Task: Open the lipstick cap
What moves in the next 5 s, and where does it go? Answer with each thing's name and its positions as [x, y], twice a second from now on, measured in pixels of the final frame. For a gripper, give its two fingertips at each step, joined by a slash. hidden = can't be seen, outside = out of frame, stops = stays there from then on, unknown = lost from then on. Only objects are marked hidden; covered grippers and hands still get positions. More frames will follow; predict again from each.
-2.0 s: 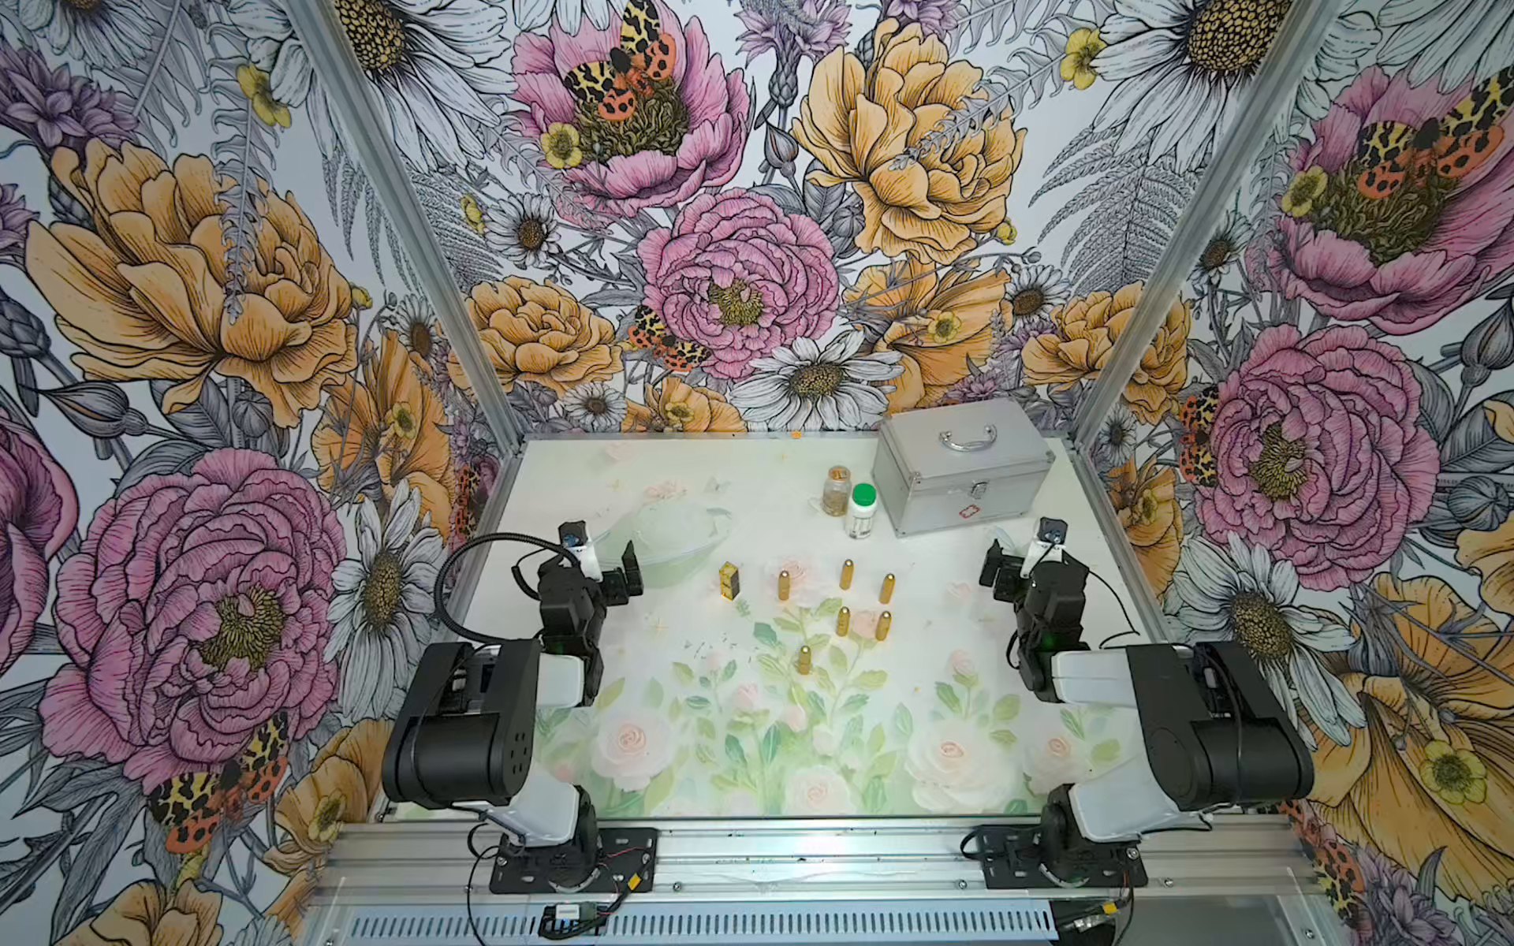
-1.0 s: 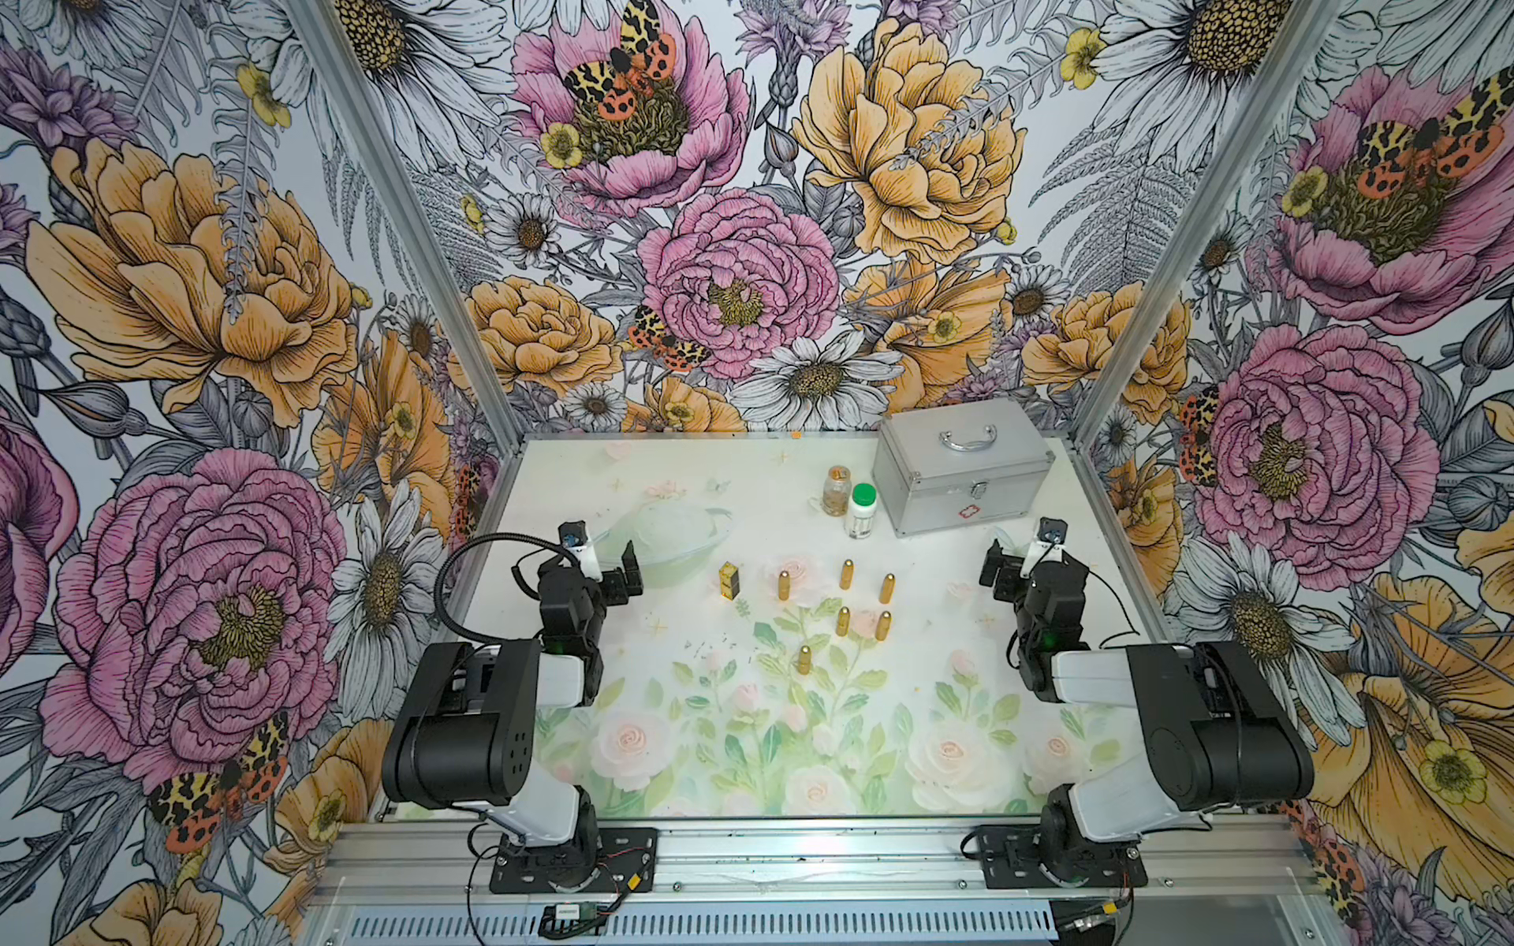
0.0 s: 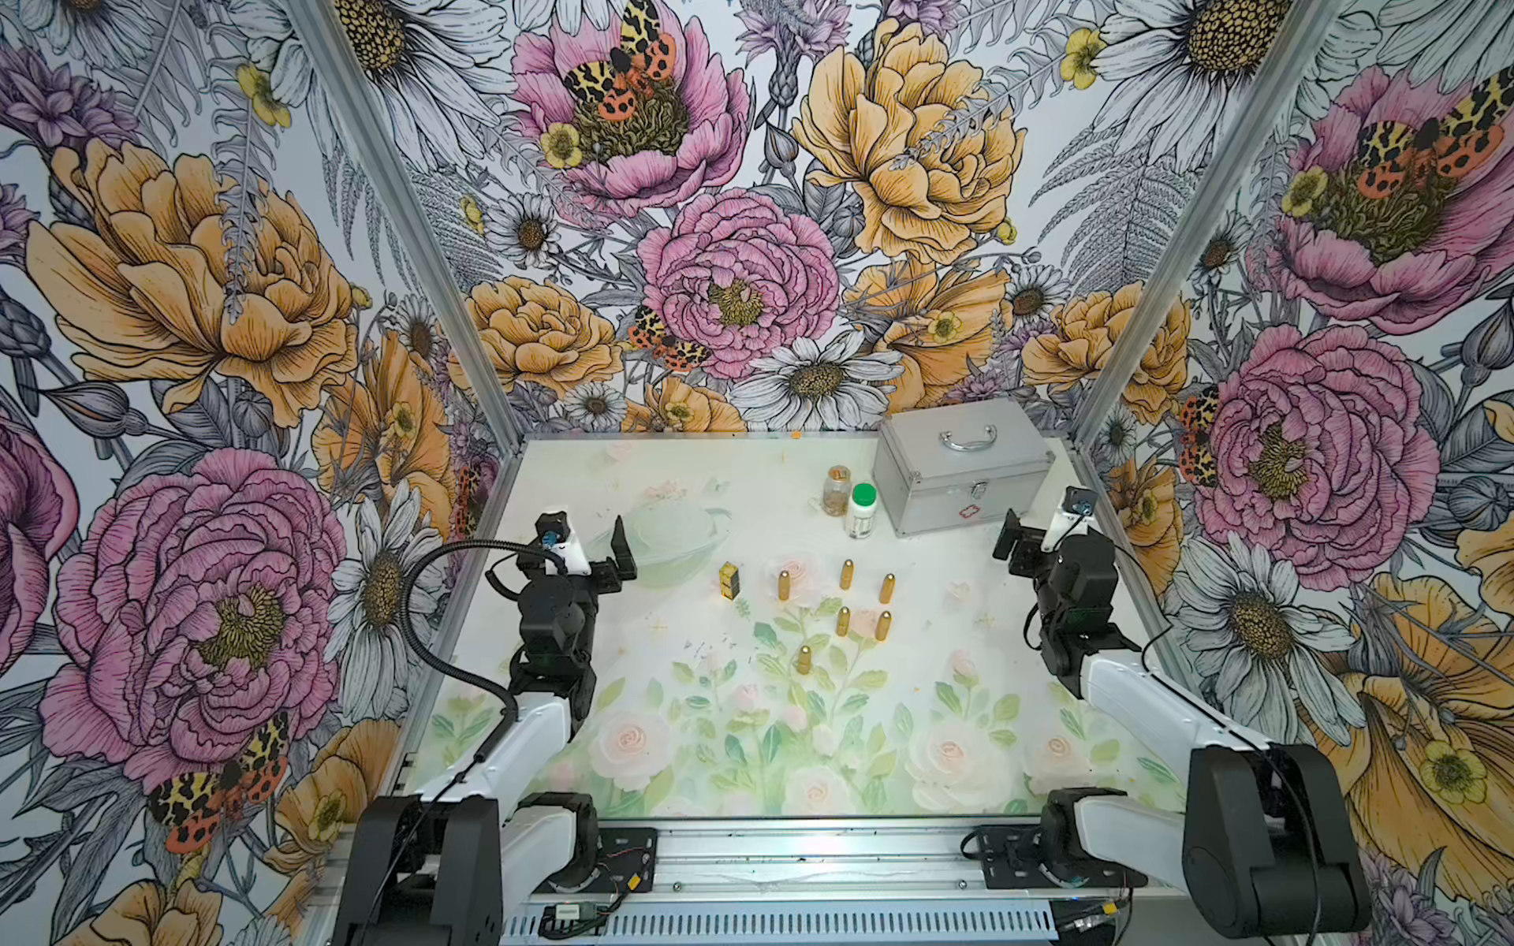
robot's left gripper: [553, 527]/[620, 520] [526, 533]/[582, 502] [610, 560]/[672, 546] [636, 593]/[698, 587] [639, 614]/[700, 610] stops
robot's right gripper: [1012, 513]/[1076, 525] [1019, 520]/[1077, 549] [931, 512]/[988, 528] [775, 550]/[830, 536] [723, 577]/[765, 554] [713, 577]/[740, 559] [718, 576]/[738, 563] stops

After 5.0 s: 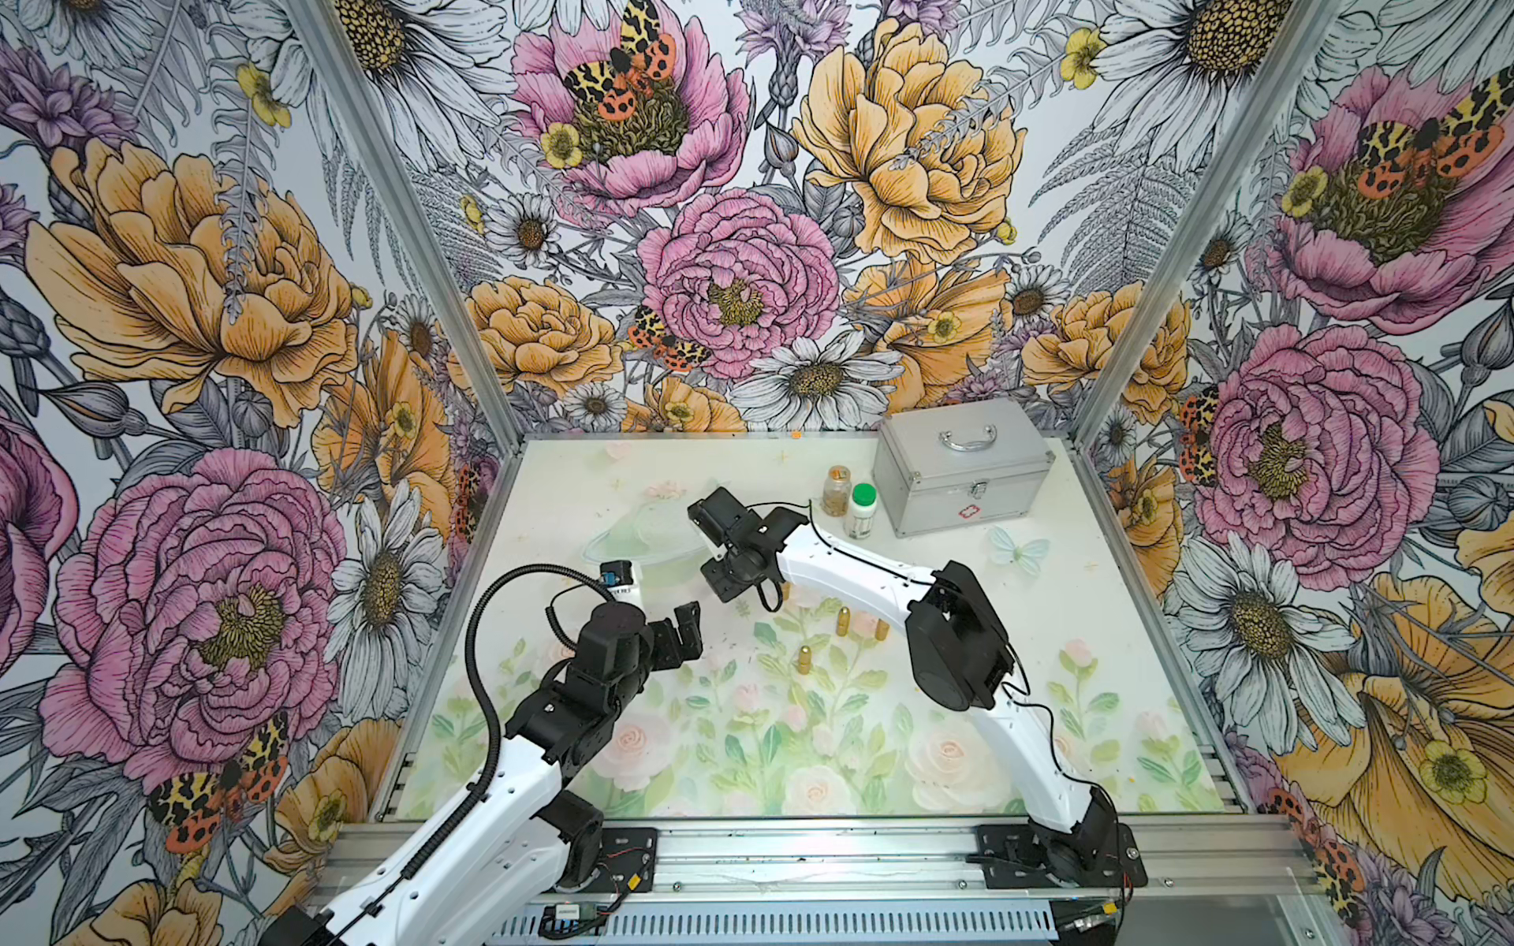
square black-and-gold lipstick cap: hidden [745, 553] [766, 564] [777, 570] [778, 570] [778, 568] [771, 549] hidden hidden hidden hidden
square gold lipstick body: hidden [740, 561] [759, 573] [769, 580] [768, 582] [767, 582] [751, 574] [709, 562] [676, 561] stops
robot's left gripper: [637, 615]/[698, 607] [646, 608]/[706, 604] [731, 585]/[772, 607] [758, 576]/[784, 596] [761, 577]/[778, 591] [764, 581]/[776, 591] [752, 584]/[765, 593] [700, 568]/[714, 572] [673, 574]/[688, 576] stops
robot's right gripper: [722, 577]/[734, 569] [733, 551]/[744, 545] [768, 552]/[779, 549] [770, 568]/[781, 565] [769, 567]/[780, 565] [768, 567]/[779, 564] [769, 533]/[780, 530] [757, 530]/[769, 527] [726, 578]/[737, 574] stops

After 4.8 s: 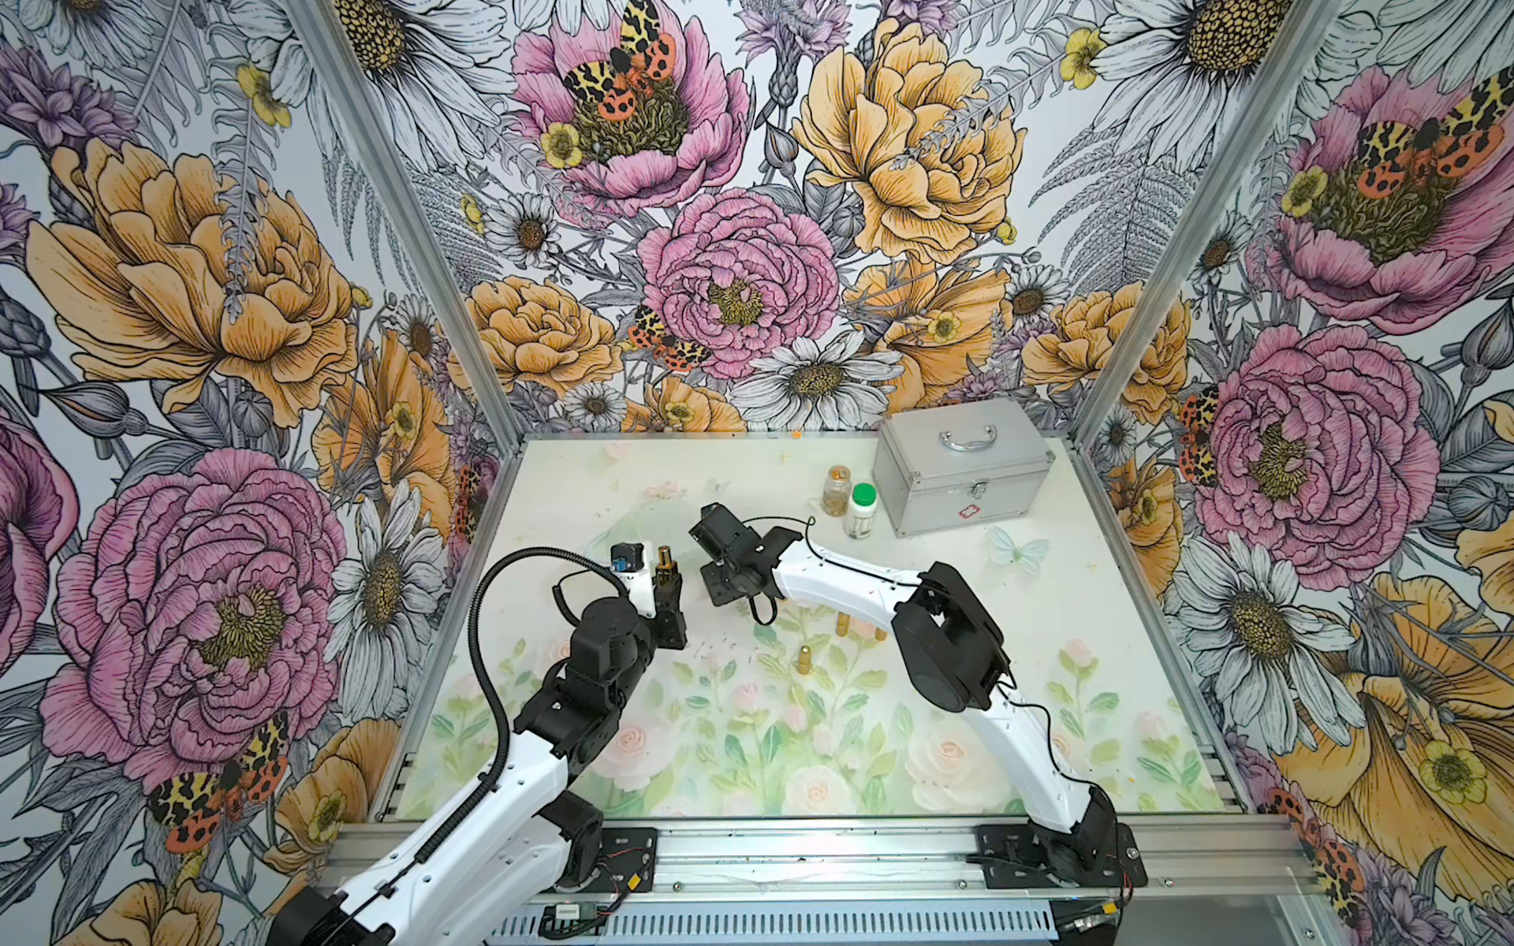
square gold lipstick body: [665, 563] [668, 566] [689, 568] [724, 572] [729, 577] [729, 577] [729, 577] [729, 557] hidden hidden hidden
robot's left gripper: [664, 577]/[679, 578] [664, 580]/[679, 581] [677, 582]/[692, 585] [723, 582]/[737, 588] [726, 578]/[740, 586] [726, 578]/[740, 586] [726, 578]/[739, 585] [692, 564]/[750, 587] [614, 580]/[676, 571] [604, 592]/[665, 577] [604, 597]/[664, 581]
robot's right gripper: [720, 580]/[731, 575] [718, 583]/[735, 575] [744, 527]/[771, 519] [726, 551]/[751, 543] [725, 563]/[743, 559] [723, 564]/[734, 561] [725, 561]/[732, 559] [728, 540]/[735, 538] [717, 547]/[725, 544] [695, 567]/[703, 564] [691, 568]/[699, 564]

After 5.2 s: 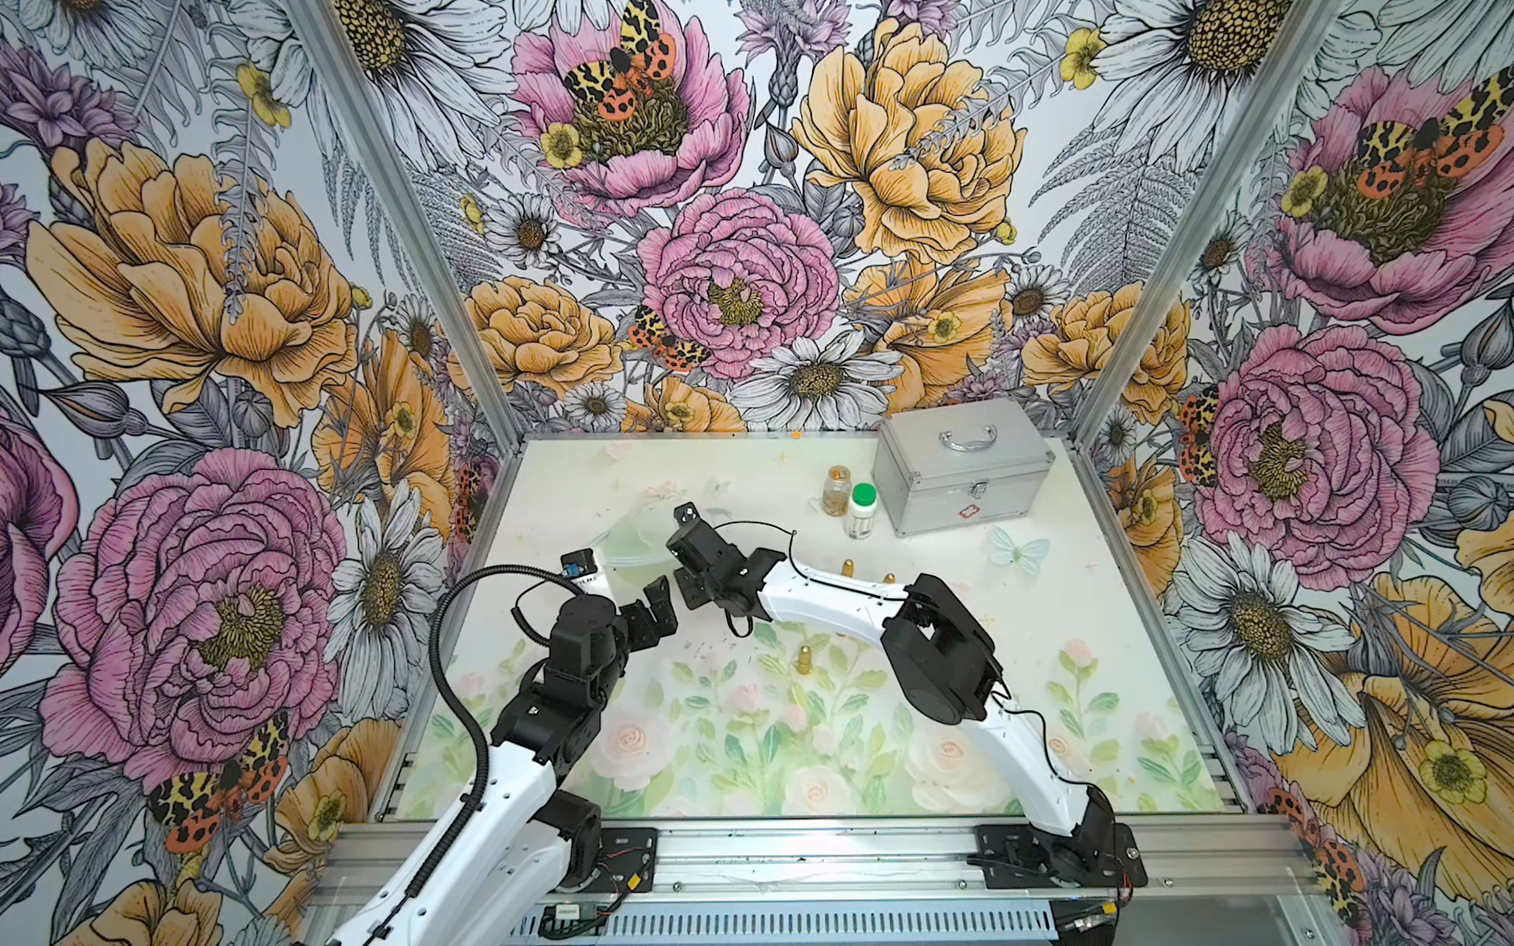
robot's left gripper: [604, 597]/[665, 581] [604, 596]/[665, 581] [650, 598]/[711, 598] [678, 602]/[739, 612] [680, 601]/[741, 612] [679, 600]/[740, 611] [679, 600]/[740, 611] [678, 599]/[739, 610] [713, 588]/[760, 613] [761, 599]/[785, 622] [778, 594]/[791, 608]
robot's right gripper: [692, 570]/[700, 567] [690, 567]/[708, 558] [751, 533]/[782, 526] [764, 575]/[793, 571] [773, 588]/[793, 585] [776, 586]/[790, 583] [777, 589]/[788, 587] [778, 584]/[788, 583] [788, 571]/[798, 568] [782, 588]/[791, 586] [779, 594]/[787, 593]

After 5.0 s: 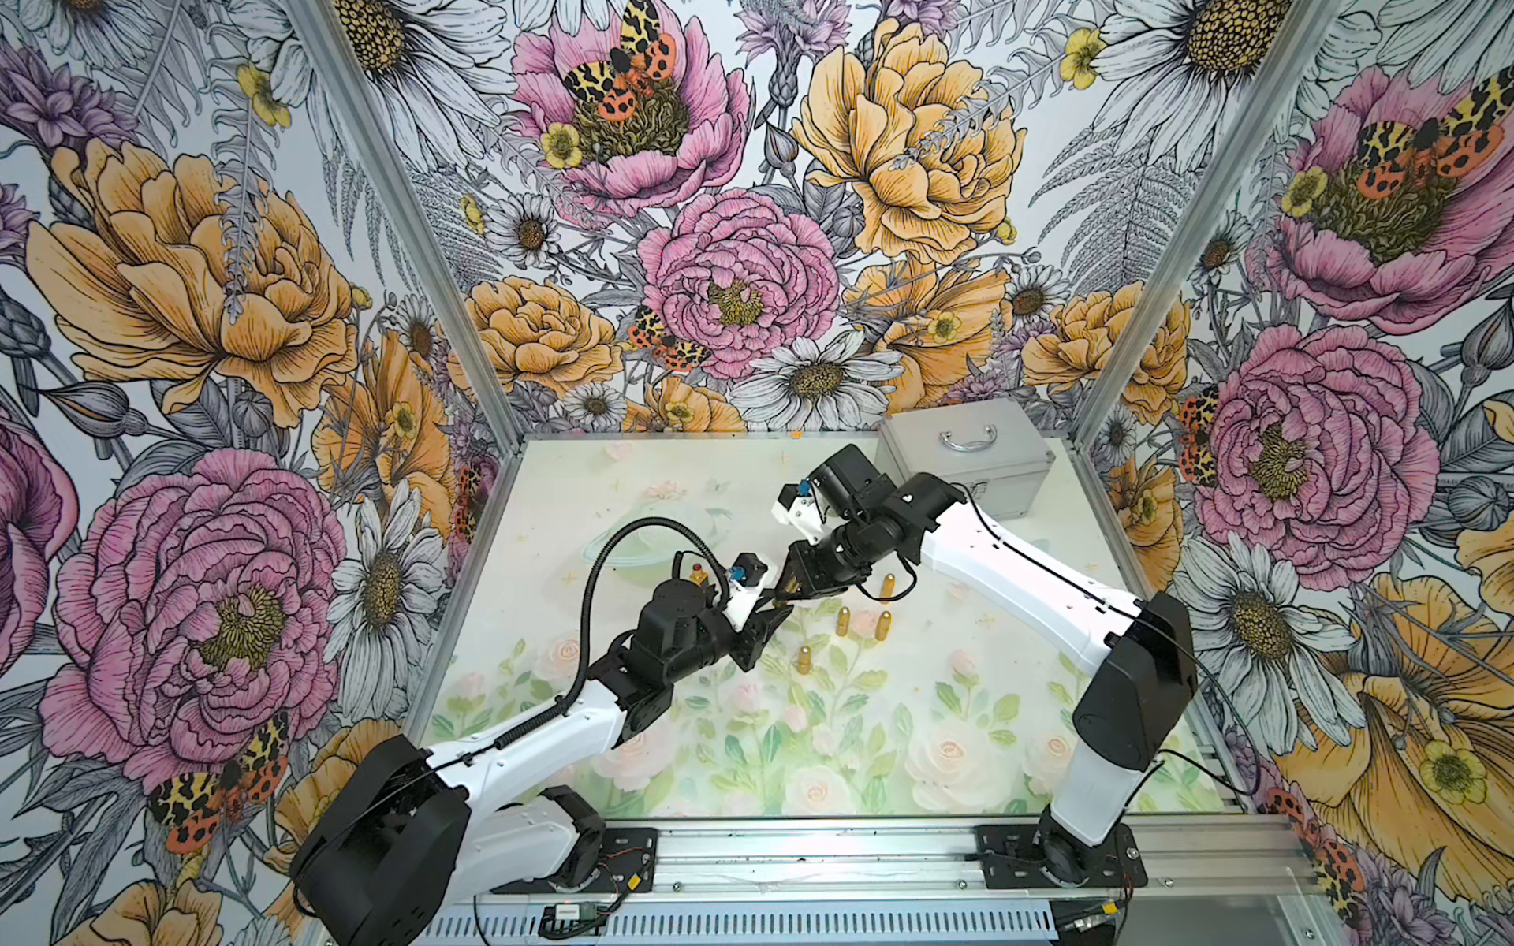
robot's right gripper: [779, 595]/[787, 593] [779, 592]/[788, 591] [780, 594]/[789, 592] [780, 593]/[788, 591] [776, 582]/[794, 579] [779, 578]/[791, 577] [781, 578]/[790, 577] [778, 574]/[787, 572] [775, 569]/[784, 567] [775, 561]/[783, 560] [792, 531]/[801, 529]

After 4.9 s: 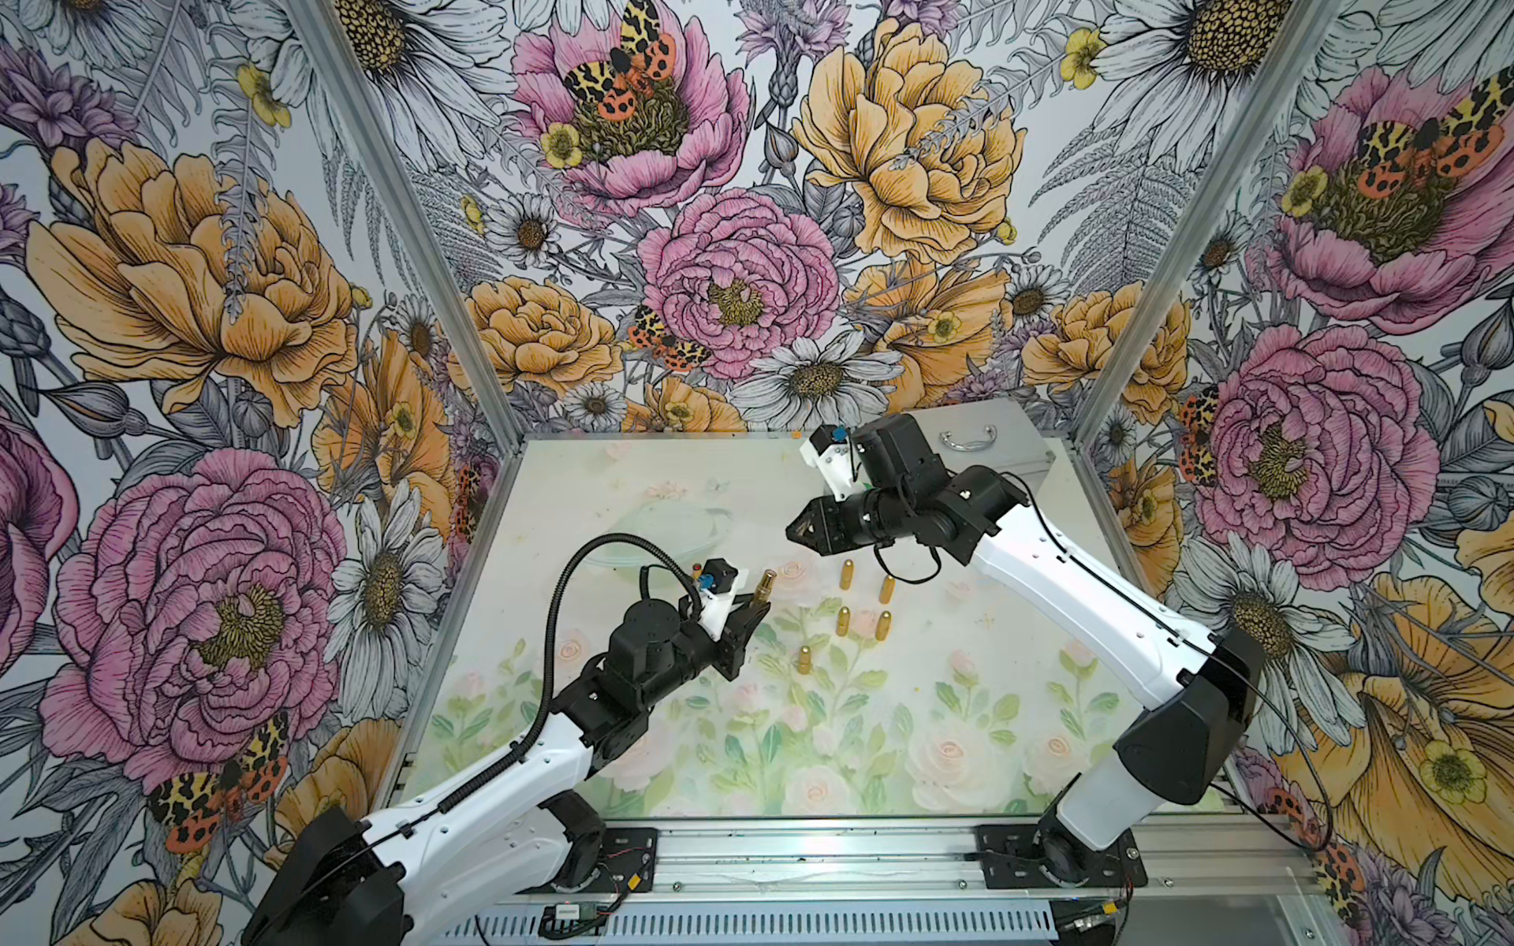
round gold lipstick body: [764, 587] [748, 584] [738, 584] [731, 584] [731, 584] [735, 582] [741, 584] [744, 585] [746, 586] [748, 587] hidden
robot's left gripper: [758, 598]/[768, 606] [742, 596]/[752, 603] [729, 597]/[740, 603] [724, 596]/[735, 601] [723, 596]/[734, 602] [725, 596]/[737, 601] [737, 595]/[748, 602] [741, 594]/[752, 601] [743, 591]/[754, 597] [742, 590]/[753, 597] [717, 574]/[768, 603]
robot's right gripper: [790, 532]/[799, 531] [787, 561]/[796, 560] [789, 577]/[798, 576] [787, 575]/[797, 574] [779, 574]/[800, 570] [769, 538]/[796, 534] [743, 568]/[769, 563] [734, 585]/[752, 582] [733, 591]/[746, 589] [735, 589]/[744, 588] [750, 565]/[760, 564]

